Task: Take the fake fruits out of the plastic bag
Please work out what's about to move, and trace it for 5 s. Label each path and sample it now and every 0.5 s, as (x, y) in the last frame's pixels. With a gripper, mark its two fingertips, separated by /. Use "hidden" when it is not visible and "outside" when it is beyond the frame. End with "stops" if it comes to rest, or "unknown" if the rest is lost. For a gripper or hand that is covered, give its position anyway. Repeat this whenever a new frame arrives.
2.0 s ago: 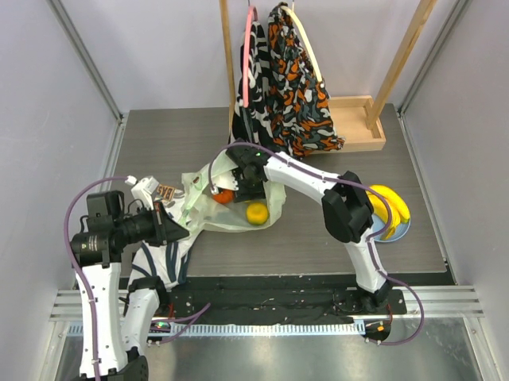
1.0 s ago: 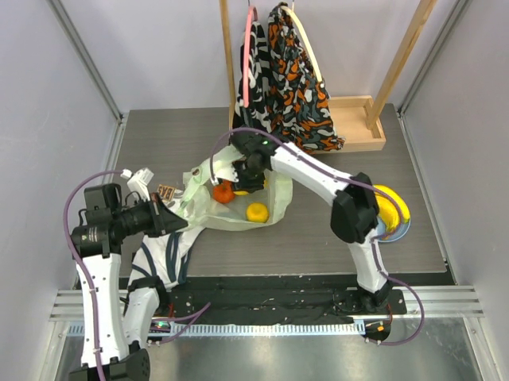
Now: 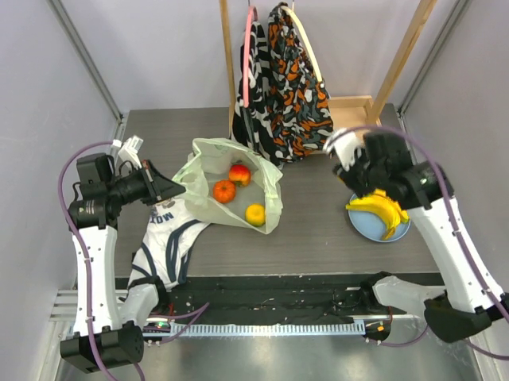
yellow oblong mango: (347, 175) hidden hidden hidden (367, 220) hidden hidden (367, 220) (367, 220) (367, 220) hidden
red apple: (239, 175) (239, 175) (239, 175) (239, 175) (240, 175) hidden hidden hidden hidden hidden (222, 195)
yellow-green round citrus: (255, 214) (254, 214) (254, 214) (254, 214) (254, 215) (254, 215) (254, 214) (254, 214) (252, 212) (246, 208) (239, 204)
robot's left gripper: (184, 187)/(184, 187) (184, 189)/(184, 189) (180, 191)/(181, 191) (179, 190)/(180, 190) (181, 199)/(181, 199) (183, 216)/(184, 216) (184, 226)/(184, 226) (183, 231)/(184, 231) (189, 231)/(190, 231) (190, 232)/(190, 232) (189, 206)/(189, 206)
robot's right gripper: (348, 183)/(357, 173) (366, 222)/(371, 212) (360, 223)/(363, 212) (359, 226)/(362, 204) (297, 157)/(306, 123) (231, 213)/(231, 201) (232, 229)/(231, 217) (223, 205)/(234, 183) (213, 201)/(227, 182) (213, 201)/(222, 186) (227, 203)/(230, 181)

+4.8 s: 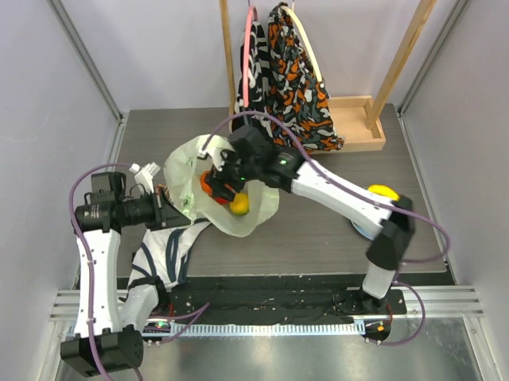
pale green plastic bag: (222, 187) (238, 187) (244, 190) stops
small orange pumpkin: (211, 183) (240, 202) (241, 192) hidden hidden (387, 232) (387, 231) (385, 231) (387, 232) hidden hidden
red apple: (222, 195) hidden (262, 202) stops
yellow-green round citrus: (239, 204) hidden (249, 225) stops
bunch of yellow bananas: (383, 210) (383, 210) (383, 210) (383, 210) (383, 209) (381, 203) stops
robot's left gripper: (190, 220)/(190, 220) (189, 186)/(189, 186) (186, 173)/(186, 173) (187, 177)/(187, 177) (189, 182)/(189, 182) stops
robot's right gripper: (214, 194)/(221, 175) (242, 216)/(247, 197) (236, 210)/(239, 190) (318, 207)/(325, 183) (371, 256)/(378, 236) (375, 242)/(383, 225) (380, 239)/(388, 222) (382, 241)/(395, 216) (382, 231)/(396, 209) (383, 239)/(391, 225) (387, 245)/(391, 229)

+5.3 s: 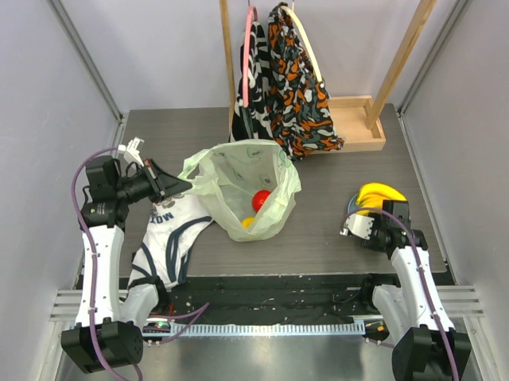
pale green plastic bag: (243, 190) (243, 190) (243, 190) (243, 190) (243, 194) (240, 197) (238, 199) (235, 198) (234, 192) (232, 191) (227, 190)
red apple: (262, 201) (262, 201) (262, 201) (262, 201) (262, 202) hidden hidden hidden (243, 186) (241, 186) (233, 184)
yellow-green round citrus: (249, 225) (249, 225) (249, 225) (249, 225) (249, 226) (251, 224) (253, 221) (256, 214) (258, 203) (255, 200) (250, 196)
robot's left gripper: (190, 184)/(190, 184) (191, 183)/(191, 183) (191, 181)/(191, 181) (191, 179)/(191, 179) (192, 203)/(193, 203) (191, 225)/(192, 225) (191, 232)/(191, 232) (192, 236)/(192, 236) stops
robot's right gripper: (389, 243)/(393, 227) (389, 245)/(393, 221) (386, 238)/(395, 211) (363, 211)/(377, 189) (248, 164)/(253, 150) (266, 238)/(268, 228) (244, 213)/(258, 192) (244, 202)/(260, 184) (247, 191)/(252, 184) (236, 196)/(254, 179) (233, 188)/(243, 181)

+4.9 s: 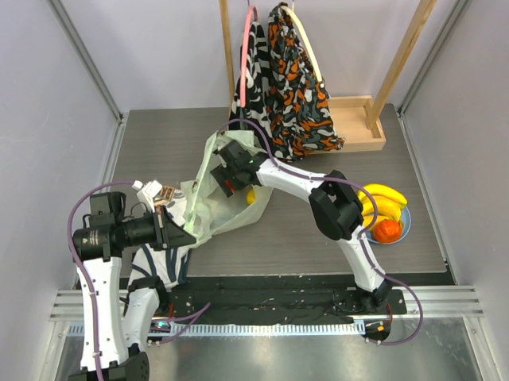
pale green plastic bag: (227, 190) (228, 191) (228, 191) (223, 189) (223, 187) (228, 186) (222, 174) stops
yellow oblong mango: (370, 223) (370, 223) (370, 223) (370, 223) (370, 223) hidden (370, 223) (370, 223) (370, 223) (369, 222) (359, 212)
small orange pumpkin: (387, 231) hidden hidden (387, 231) (387, 231) hidden hidden (387, 231) (387, 231) (385, 231) (375, 228)
red apple: (233, 183) (233, 184) (233, 185) (232, 184) (230, 186) (229, 197) (243, 195) (284, 155) (417, 193) (408, 212) (399, 220)
yellow-green round citrus: (250, 195) (251, 197) (251, 198) (248, 193) (247, 191) (250, 194) hidden (239, 211) stops
robot's left gripper: (195, 238)/(196, 238) (195, 238)/(196, 238) (196, 237)/(196, 237) (196, 238)/(196, 238) (196, 239)/(196, 239) (194, 213)/(194, 213) (188, 179)/(188, 179) (188, 185)/(188, 185) (187, 185)/(187, 185) (188, 189)/(188, 189) (184, 185)/(184, 185)
robot's right gripper: (229, 191)/(245, 178) (237, 188)/(240, 185) (235, 201)/(253, 184) (223, 188)/(243, 174) (223, 186)/(235, 176) (222, 203)/(231, 189) (233, 204)/(239, 188) (289, 144)/(304, 125) (411, 192)/(431, 187) (401, 212)/(418, 209) (392, 215)/(409, 214)

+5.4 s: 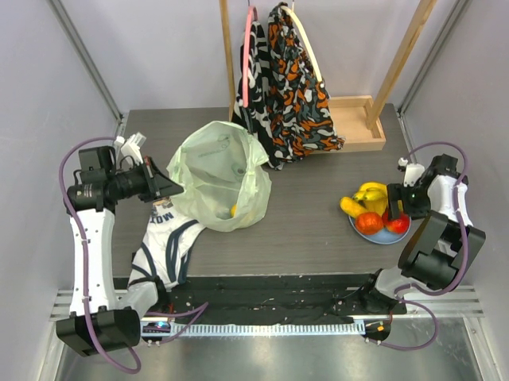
pale green plastic bag: (220, 176) (220, 178) (220, 184) (218, 188) (229, 198) (235, 201) (235, 198) (236, 196) (235, 188) stops
yellow-green round citrus: (239, 210) hidden (239, 211) (239, 215) (249, 218) (252, 218) hidden hidden (243, 192) hidden (394, 204)
robot's left gripper: (182, 188)/(182, 188) (185, 196)/(185, 196) (185, 205)/(185, 205) (186, 215)/(186, 215) (189, 224)/(190, 223) (194, 241)/(194, 241) (195, 244)/(195, 244) (196, 244)/(196, 244) (192, 220)/(192, 220) (180, 198)/(192, 192) (180, 198)/(193, 193)
robot's right gripper: (389, 219)/(411, 218) (396, 195)/(423, 188) (269, 144)/(278, 120) (228, 212)/(232, 203) (248, 231)/(257, 213) (249, 225)/(265, 205) (258, 217)/(268, 206) (252, 211)/(263, 197) (241, 220)/(247, 201) (347, 197)/(363, 183) (383, 210)/(401, 206)

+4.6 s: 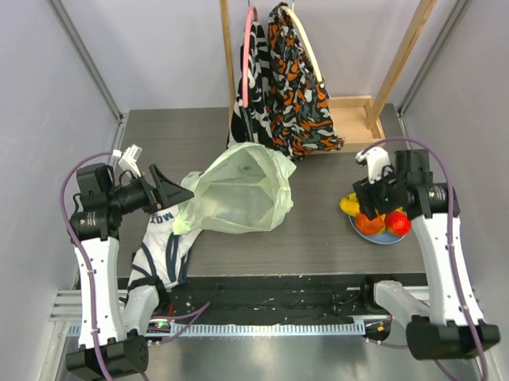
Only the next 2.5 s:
robot's left gripper: (180, 198)/(193, 192) (180, 198)/(193, 194) (179, 199)/(192, 195) (179, 200)/(192, 195) (170, 191)/(189, 188) (136, 187)/(164, 178)
robot's right gripper: (363, 208)/(381, 197) (382, 210)/(401, 207) (384, 218)/(402, 214) (381, 221)/(408, 214) (382, 188)/(410, 180) (312, 182)/(338, 169)

